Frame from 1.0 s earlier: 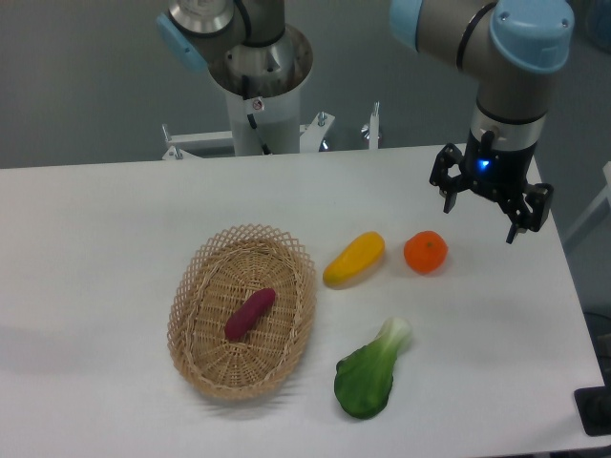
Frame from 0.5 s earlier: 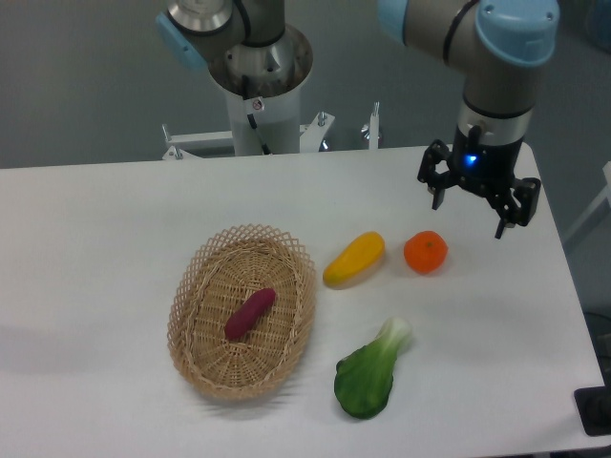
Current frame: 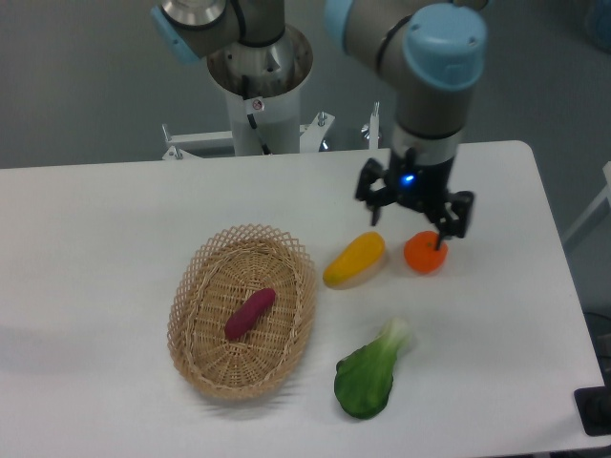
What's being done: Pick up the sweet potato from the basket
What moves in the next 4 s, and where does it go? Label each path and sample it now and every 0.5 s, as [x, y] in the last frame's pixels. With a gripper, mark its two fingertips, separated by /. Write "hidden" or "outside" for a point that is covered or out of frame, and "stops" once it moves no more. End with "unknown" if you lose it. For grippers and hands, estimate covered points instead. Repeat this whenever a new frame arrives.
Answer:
purple sweet potato: [250, 314] [250, 314] [250, 314] [250, 314] [258, 315] [269, 316] [281, 317] [342, 303] [433, 268]
gripper: [435, 244]/[376, 222] [354, 274]/[297, 258] [296, 304]/[243, 290] [276, 317]/[229, 298] [271, 319]/[228, 298] [260, 317]/[247, 310] [271, 319]/[258, 312] [350, 302]/[335, 294] [460, 266]/[444, 257]

